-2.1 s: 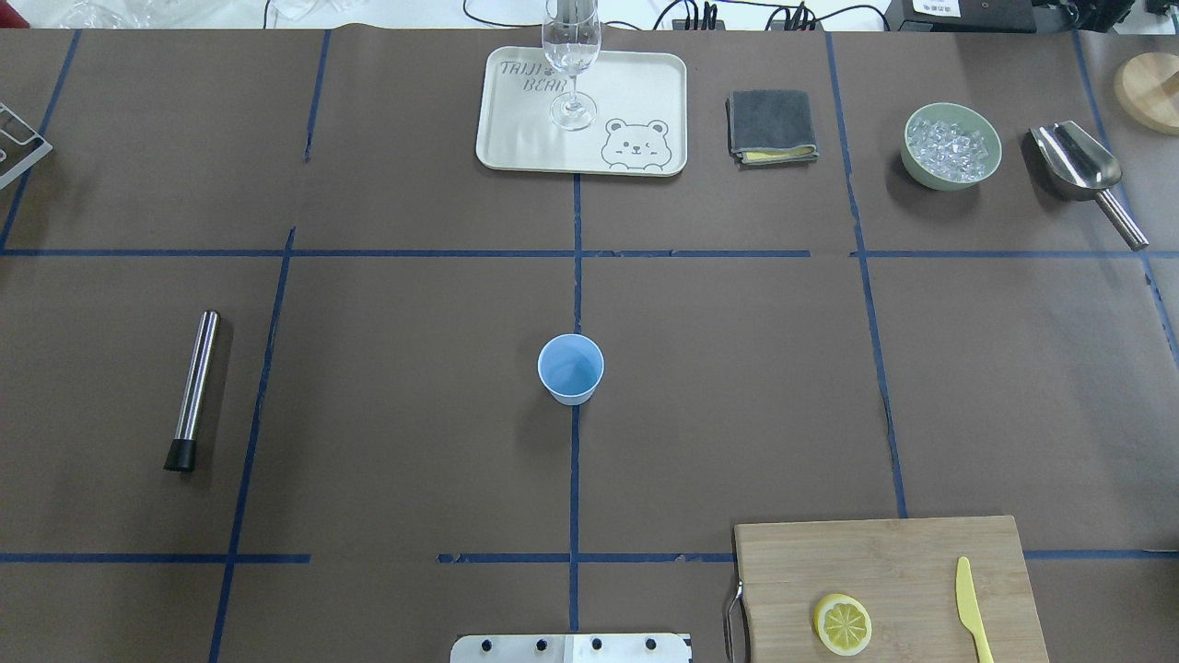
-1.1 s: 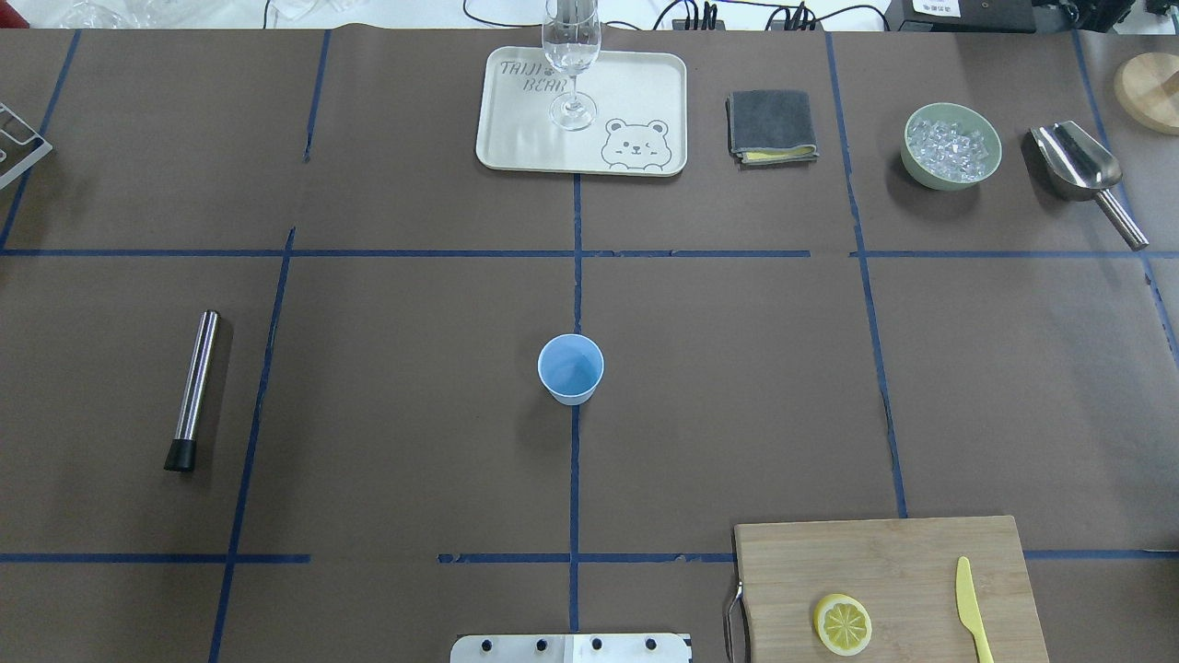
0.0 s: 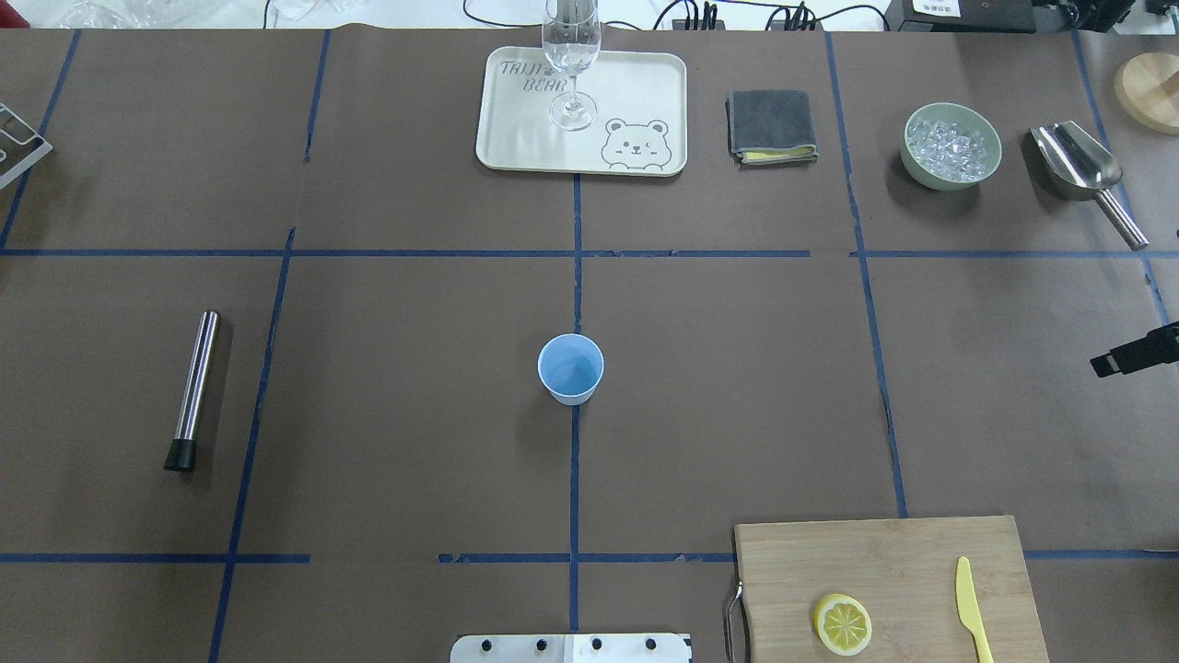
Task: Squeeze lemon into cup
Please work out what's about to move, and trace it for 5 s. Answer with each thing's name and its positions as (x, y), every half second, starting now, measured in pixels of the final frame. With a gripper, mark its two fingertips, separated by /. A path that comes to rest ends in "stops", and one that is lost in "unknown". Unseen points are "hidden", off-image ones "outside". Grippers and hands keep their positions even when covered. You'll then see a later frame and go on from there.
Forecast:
lemon slice: (844, 624) (844, 624) (844, 624) (844, 624) (844, 624) (844, 624) (843, 624) (842, 623) (841, 615) (839, 604) (830, 589)
robot's right gripper: (1096, 370)/(1154, 350) (934, 450)/(1001, 436) (849, 547)/(922, 539) (828, 610)/(902, 608) (821, 629)/(896, 625) (811, 632)/(884, 627) (806, 621)/(880, 617) (808, 615)/(868, 612) (813, 608)/(859, 606) (812, 601)/(860, 600) (803, 580)/(852, 580)

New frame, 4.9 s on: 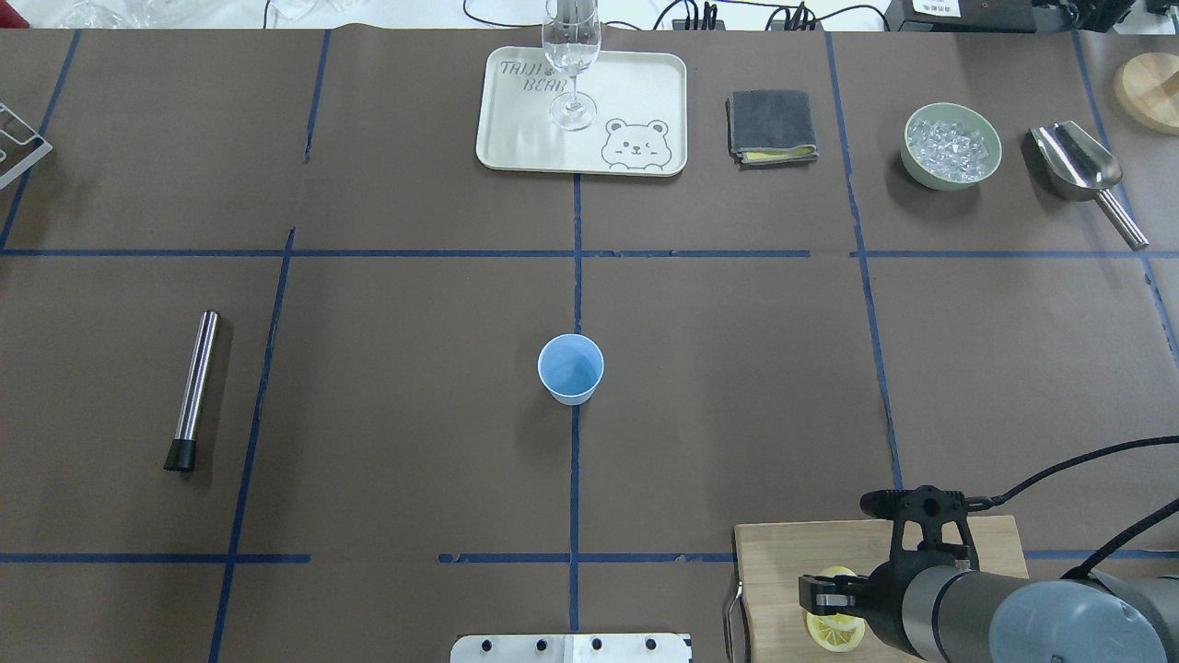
lemon slice: (838, 595) (780, 549) (692, 465) (614, 373) (569, 347) (571, 358) (572, 365) (572, 372) stops
robot's left gripper: outside outside outside outside outside outside outside outside outside/(6, 314) (129, 333)/(189, 335) (165, 353)/(221, 352)
robot's right gripper: (808, 585)/(857, 585) (752, 537)/(801, 541) (670, 449)/(720, 459) (593, 356)/(643, 370) (552, 331)/(599, 345) (554, 341)/(602, 354) (548, 354)/(600, 368) (564, 345)/(634, 365) (743, 326)/(820, 334) (851, 299)/(928, 295) (876, 301)/(954, 296)

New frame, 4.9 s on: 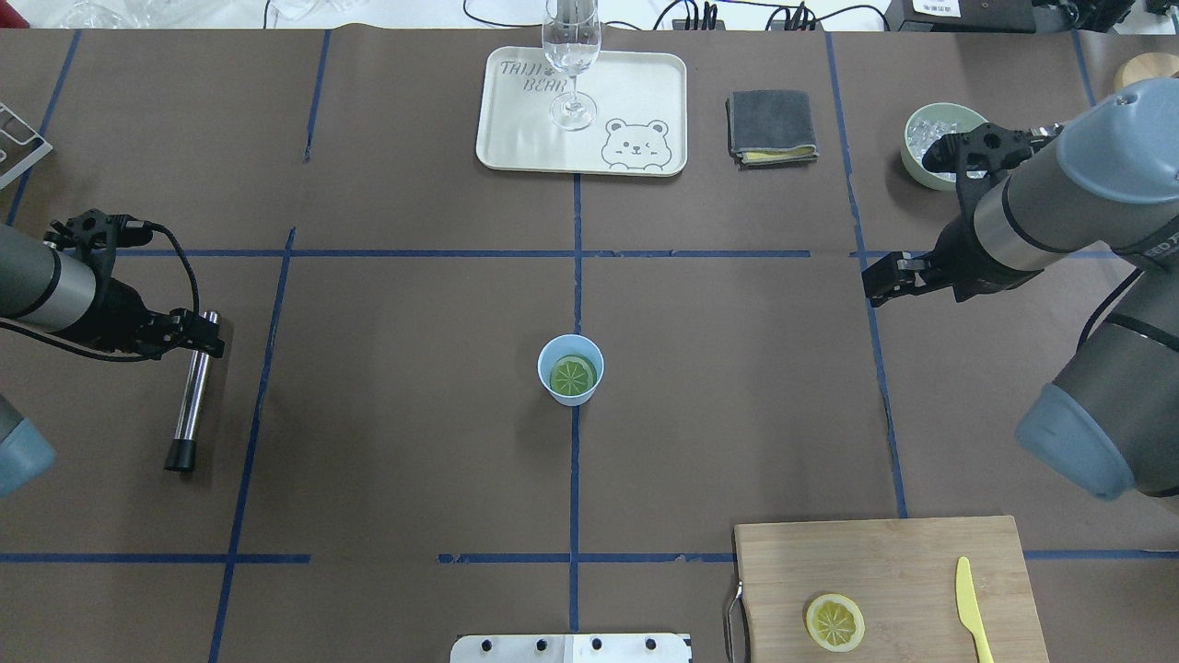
steel muddler with black tip: (193, 390) (193, 390) (193, 390) (201, 383) (217, 368) (327, 308) (466, 301) (520, 277) (545, 271) (554, 291) (558, 316)
robot's left gripper: (164, 352)/(221, 351) (177, 355)/(227, 354) (185, 357)/(225, 356) (197, 362)/(223, 362) (217, 341)/(238, 342) (331, 269)/(353, 271) (465, 264)/(490, 268) (516, 211)/(543, 214) (535, 237)/(561, 241) (544, 253)/(568, 258) (547, 283)/(570, 288)
robot's right gripper: (874, 300)/(952, 295) (880, 302)/(958, 297) (881, 302)/(959, 297) (884, 298)/(962, 295) (884, 292)/(962, 291) (892, 281)/(970, 281) (908, 269)/(987, 270) (940, 265)/(1020, 269) stops

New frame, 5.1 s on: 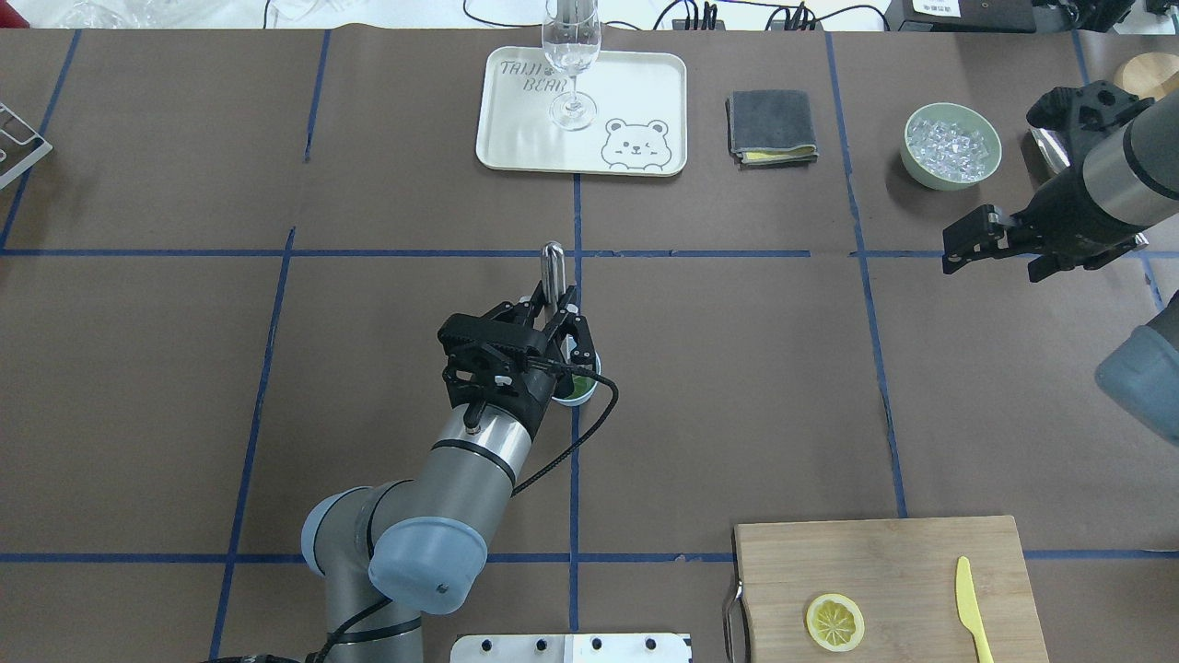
steel muddler with black tip: (558, 319) (563, 325) (572, 304) (564, 258) (463, 269) (281, 289) (133, 366) (118, 383) (130, 371) (135, 365) (143, 369)
robot's left gripper: (547, 286)/(570, 290) (552, 296)/(575, 300) (562, 277)/(587, 283) (564, 209)/(591, 219) (473, 225)/(495, 237) (275, 252)/(295, 259) (144, 336)/(165, 338) (129, 355)/(150, 355) (136, 341)/(158, 341) (142, 337)/(163, 337) (149, 340)/(169, 341)
robot's right gripper: (947, 268)/(1027, 274) (948, 269)/(1028, 275) (952, 264)/(1032, 271) (962, 261)/(1043, 269) (964, 261)/(1045, 269) (968, 264)/(1049, 272) (1000, 270)/(1081, 277) (1021, 268)/(1101, 276) stops

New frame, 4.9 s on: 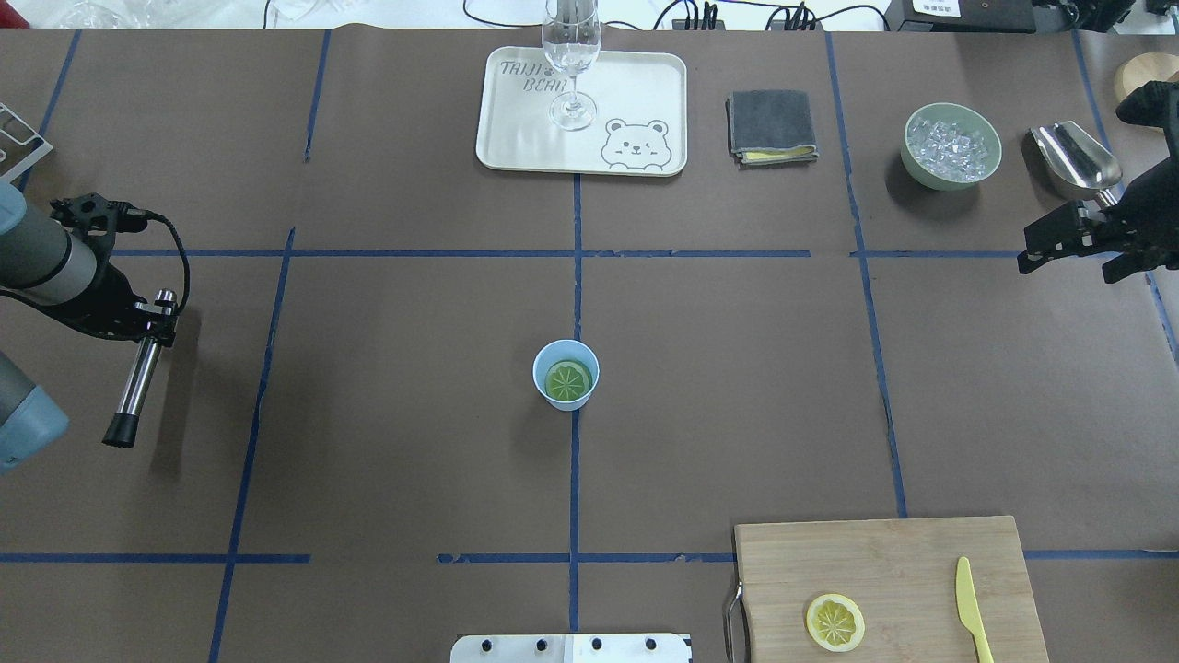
robot's left gripper: (148, 340)/(169, 341) (149, 341)/(170, 342) (141, 340)/(178, 341) (126, 317)/(169, 319) outside outside outside outside outside outside outside
robot's right gripper: (1023, 268)/(1103, 276) (1023, 267)/(1103, 275) (1022, 264)/(1103, 272) (1066, 241)/(1147, 247) outside outside outside outside outside outside outside

